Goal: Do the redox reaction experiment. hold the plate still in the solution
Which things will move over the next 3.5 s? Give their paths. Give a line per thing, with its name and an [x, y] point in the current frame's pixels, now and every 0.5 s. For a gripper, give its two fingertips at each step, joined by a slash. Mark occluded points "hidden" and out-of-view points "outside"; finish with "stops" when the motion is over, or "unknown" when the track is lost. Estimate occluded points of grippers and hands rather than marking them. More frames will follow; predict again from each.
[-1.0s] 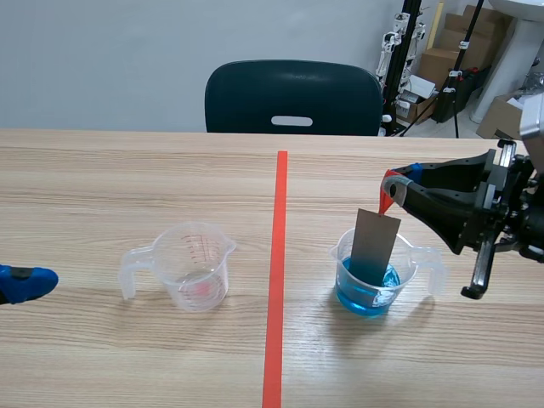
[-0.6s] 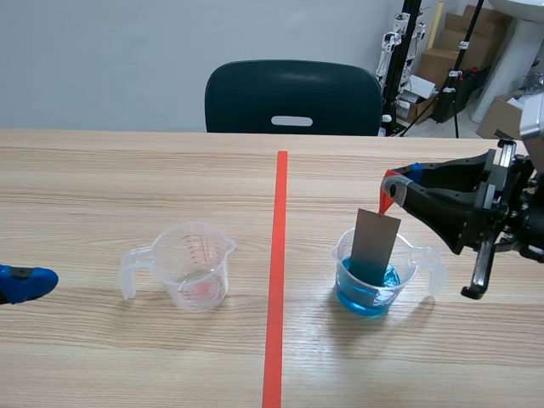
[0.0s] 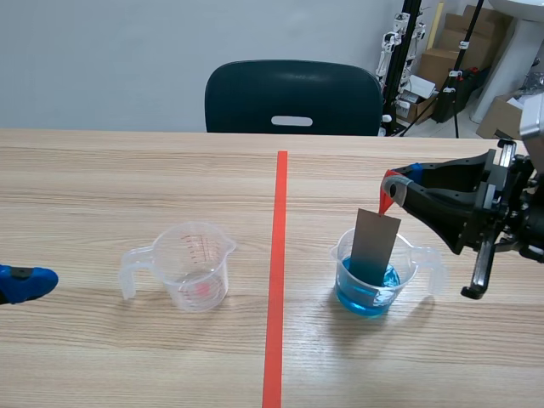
robot's left gripper: [49, 294]/outside [52, 265]/[85, 387] stops

